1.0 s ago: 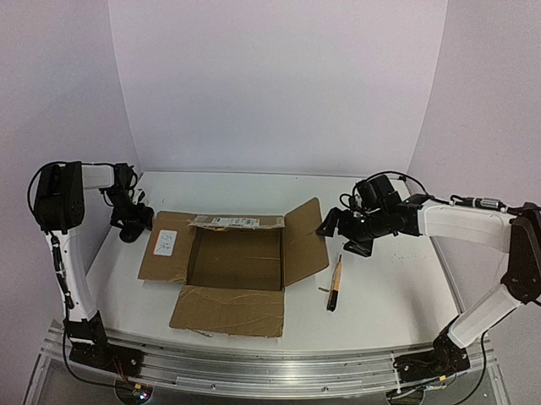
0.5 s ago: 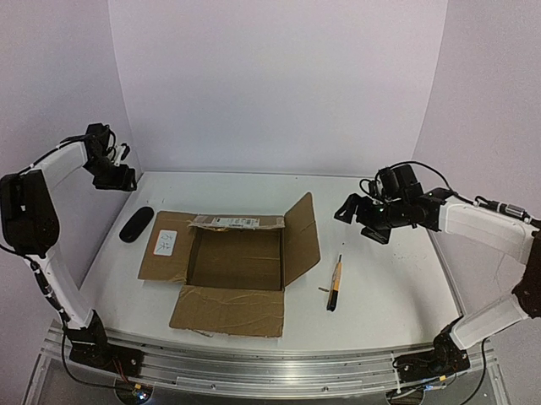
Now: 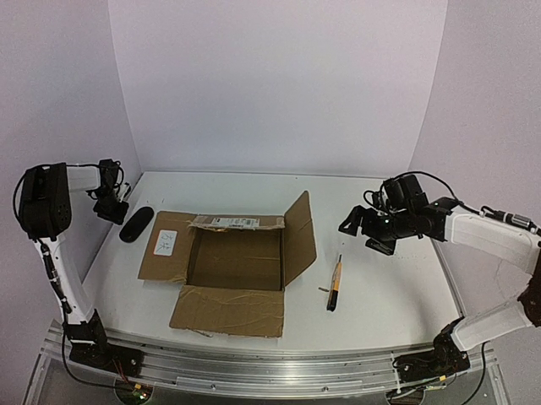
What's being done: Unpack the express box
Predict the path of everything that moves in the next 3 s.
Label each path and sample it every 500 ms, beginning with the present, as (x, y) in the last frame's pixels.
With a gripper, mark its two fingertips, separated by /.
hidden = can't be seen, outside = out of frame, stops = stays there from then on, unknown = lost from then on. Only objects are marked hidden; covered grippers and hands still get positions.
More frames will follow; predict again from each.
robot's left gripper: (112, 219)/(121, 223) (112, 229)/(122, 233) (113, 215)/(124, 220) (118, 213)/(128, 218) (119, 213)/(129, 217) (111, 161)/(135, 168) (94, 207)/(122, 206)
robot's right gripper: (340, 228)/(366, 243) (342, 229)/(368, 244) (342, 229)/(368, 244) (342, 230)/(368, 245) (341, 231)/(367, 246) (383, 216)/(413, 225) (418, 261)/(450, 266)

